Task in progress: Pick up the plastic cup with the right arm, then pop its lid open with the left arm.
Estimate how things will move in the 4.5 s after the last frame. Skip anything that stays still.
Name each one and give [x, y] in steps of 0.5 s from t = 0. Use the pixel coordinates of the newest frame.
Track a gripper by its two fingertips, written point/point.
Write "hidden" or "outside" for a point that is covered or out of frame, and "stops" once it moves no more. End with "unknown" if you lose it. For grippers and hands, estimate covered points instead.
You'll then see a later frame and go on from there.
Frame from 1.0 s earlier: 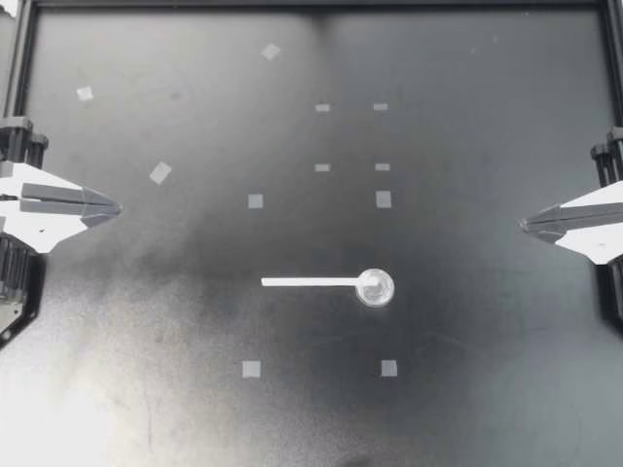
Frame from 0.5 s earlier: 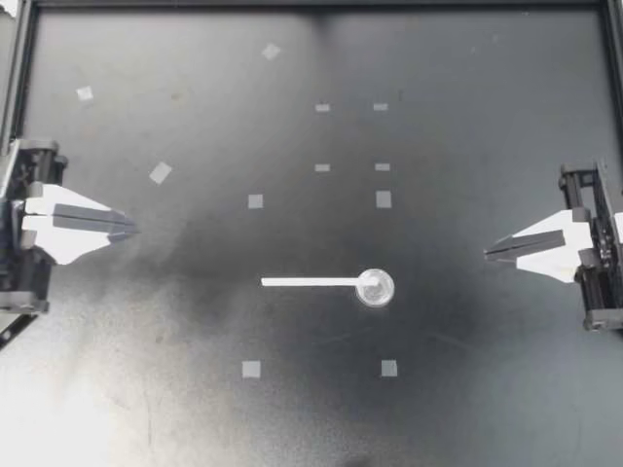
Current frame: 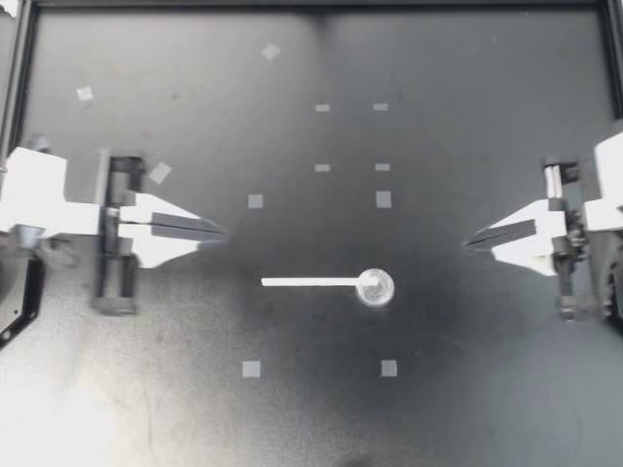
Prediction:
clear plastic cup with lid: [375, 288] [375, 288] [375, 288] [375, 288] [374, 291] [372, 300] [376, 305] [406, 284] [430, 264] [402, 274]
left gripper: [228, 233]/[228, 237] [327, 251]/[326, 255] [350, 266]/[349, 269] [368, 280]/[367, 284] [366, 288]/[365, 293] [364, 290]/[363, 294] [362, 287]/[361, 291] [349, 273]/[348, 275] [334, 260]/[336, 258] [356, 270]/[358, 268]
right gripper: [463, 243]/[464, 247] [448, 246]/[447, 276] [420, 262]/[417, 294] [395, 275]/[391, 308] [383, 280]/[378, 310] [374, 288]/[371, 316] [376, 295]/[375, 321] [405, 274]/[405, 303] [425, 251]/[429, 289] [400, 258]/[402, 296]

